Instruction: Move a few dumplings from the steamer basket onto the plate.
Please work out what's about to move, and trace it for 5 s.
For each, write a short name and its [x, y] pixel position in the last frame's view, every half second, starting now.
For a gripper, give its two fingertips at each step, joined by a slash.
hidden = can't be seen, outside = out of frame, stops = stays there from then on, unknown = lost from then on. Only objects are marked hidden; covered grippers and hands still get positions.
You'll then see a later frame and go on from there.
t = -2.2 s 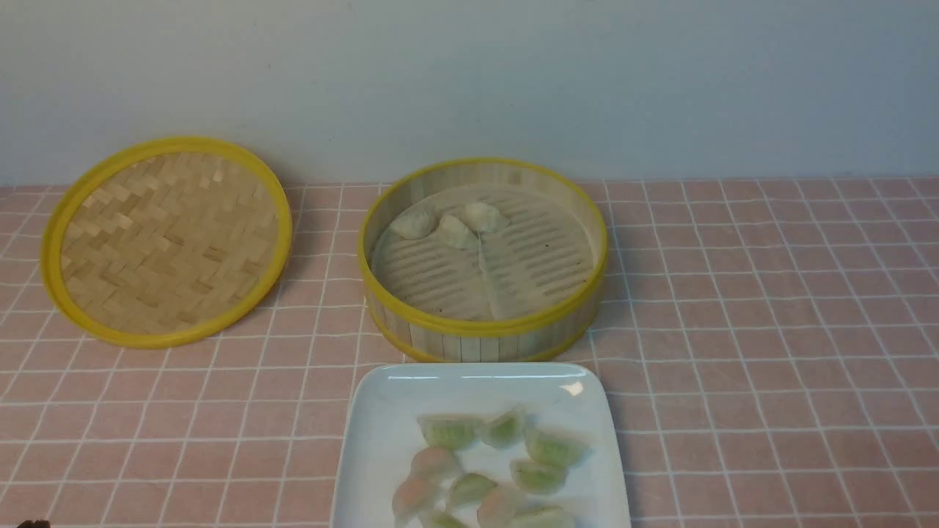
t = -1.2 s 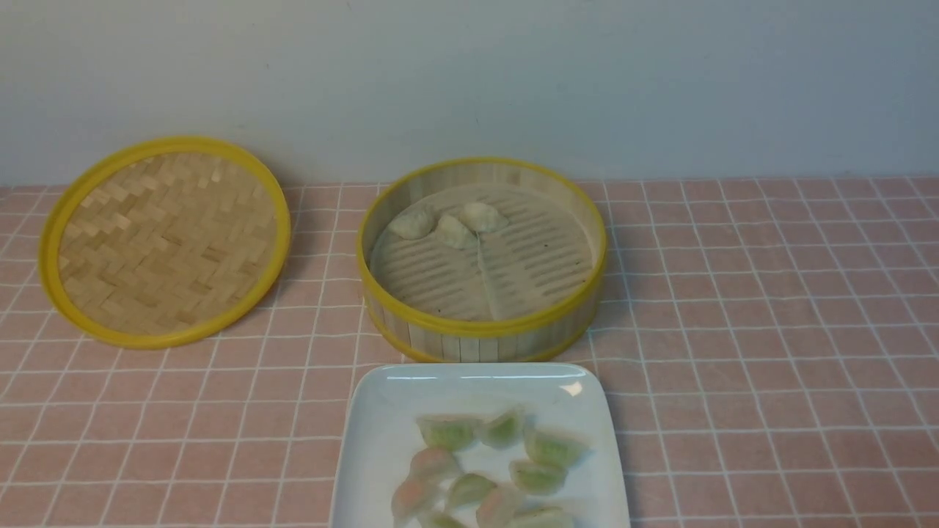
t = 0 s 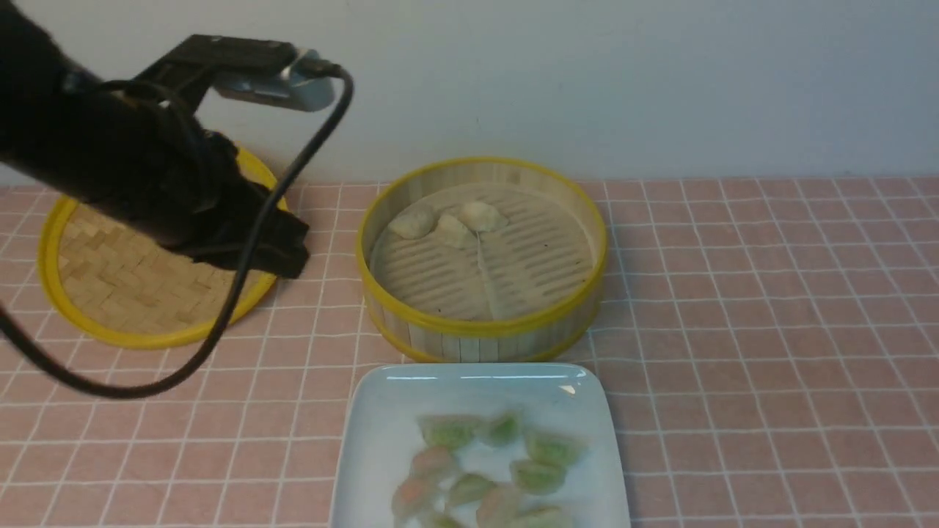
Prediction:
white dumpling: [414, 223] [414, 223] [414, 224] [418, 218] [412, 178] [358, 253] [362, 494] hidden hidden hidden hidden
robot's left gripper: [298, 262]/[298, 262] [392, 186]/[401, 191] [400, 203]/[427, 221] [412, 224]/[426, 235] [414, 143]/[429, 152] [356, 286]/[376, 294] [384, 488]/[403, 501] [368, 481]/[420, 515] [350, 448]/[353, 450] [234, 364]/[234, 365] [226, 363]/[226, 363]
robot's right gripper: outside [867, 344]/[867, 344] [855, 314]/[855, 314] [853, 313]/[853, 313] [852, 323]/[852, 323] [766, 177]/[766, 177] [560, 139]/[564, 137] [491, 212]/[516, 197] [499, 209]/[520, 188] [496, 226]/[509, 200] [492, 227]/[502, 199]

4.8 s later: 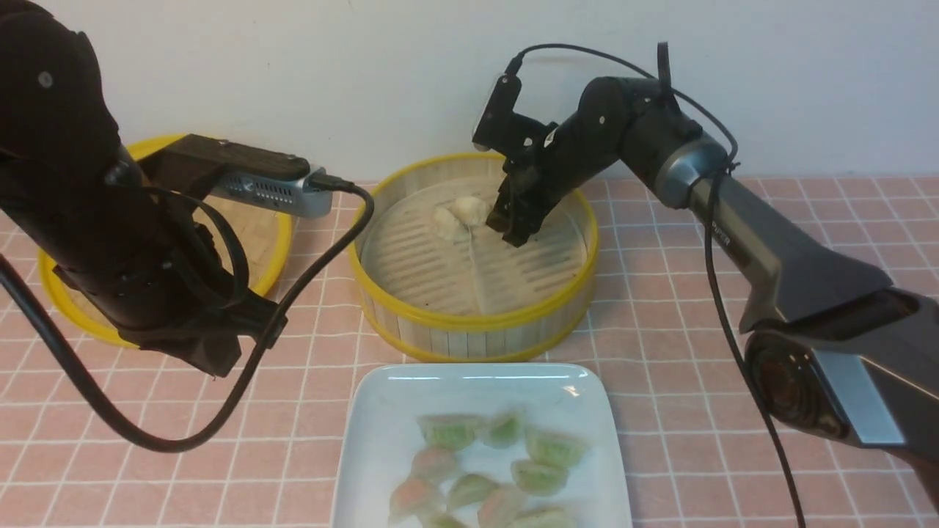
bamboo steamer basket: [474, 258] [474, 258] [474, 258] [474, 257] [474, 257] [473, 256] [483, 252] [502, 245] stops
white dumpling: [471, 211] [468, 211] [469, 210] [470, 210] [471, 210] [467, 210] [477, 206] [497, 199] [502, 196] [505, 191] [510, 187]
white dumpling: [446, 223] [445, 221] [446, 221] [446, 221] [446, 221] [443, 220] [453, 216] [472, 210] stops
robot's right gripper: [493, 225]/[504, 198] [498, 217]/[499, 214] [490, 194]/[490, 194] [491, 222]/[497, 195] [488, 224]/[495, 195] [488, 222]/[493, 201] [514, 211]/[515, 210] [575, 205]/[575, 205] [510, 181]/[512, 176] [501, 211]/[515, 183] [496, 164]/[514, 136]

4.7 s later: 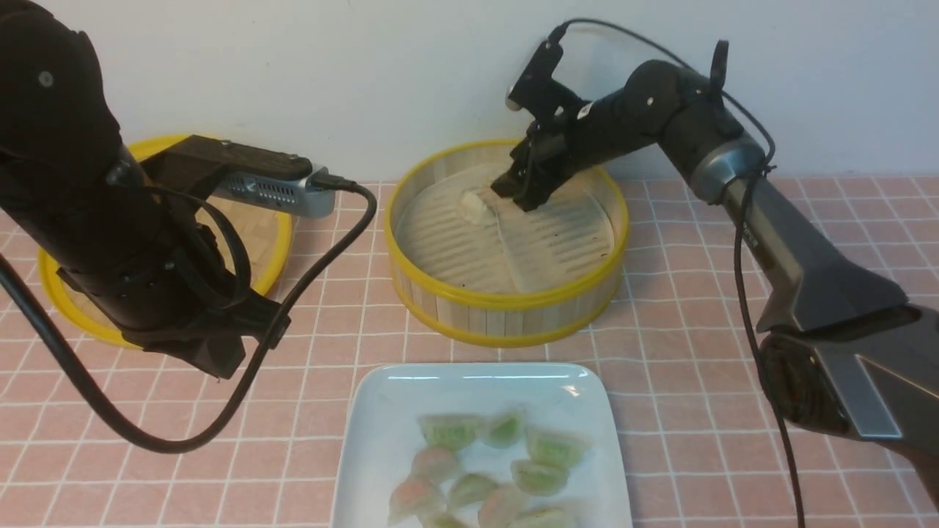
white dumpling: [508, 188] [512, 187] [516, 179] [539, 111] [560, 377] [562, 517] [562, 517] [564, 518] [565, 519] [572, 520] [581, 521]
white dumpling: [477, 208] [477, 208] [477, 208] [477, 208] [477, 208] [477, 208] [477, 209] [478, 209] [477, 199] [436, 176] [378, 252]
robot's left gripper: [230, 364]/[230, 364] [221, 362]/[221, 362] [222, 363]/[222, 363] [232, 313]/[232, 313] [280, 285]/[280, 285] [406, 173]/[406, 173] [444, 172]/[472, 182] [468, 191]/[507, 210] [476, 206]/[503, 219] [429, 131]/[460, 148] [334, 296]/[374, 314]
robot's right gripper: [497, 187]/[514, 159] [500, 190]/[517, 162] [526, 190]/[531, 183] [546, 72]/[554, 65] [592, 396]/[598, 385] outside/[595, 522] outside/[587, 505] outside/[587, 510] outside/[587, 510] outside/[594, 510] [788, 368]/[789, 368]

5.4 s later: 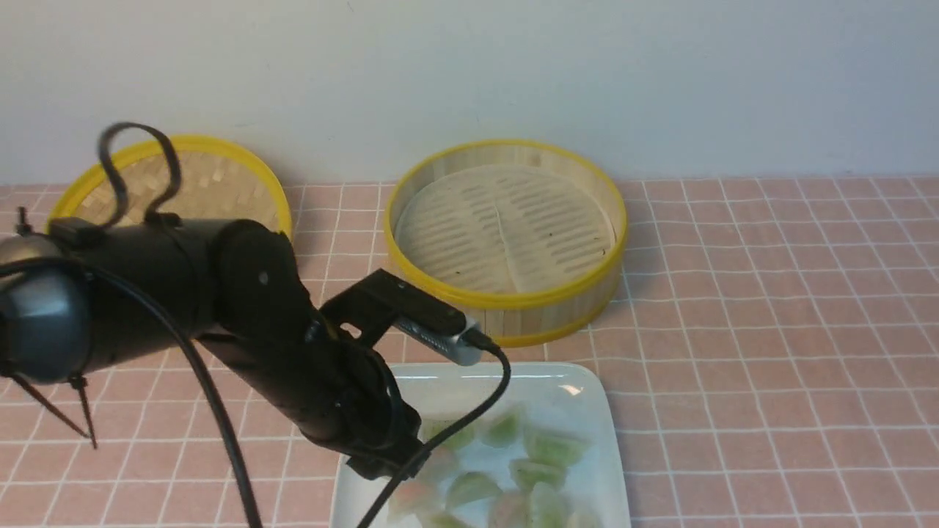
robot's left gripper: [374, 439]/[408, 464] [392, 411]/[433, 435] [314, 317]/[314, 317] [149, 377]/[149, 377] [144, 373]/[144, 373] [63, 441]/[63, 441] outside stops

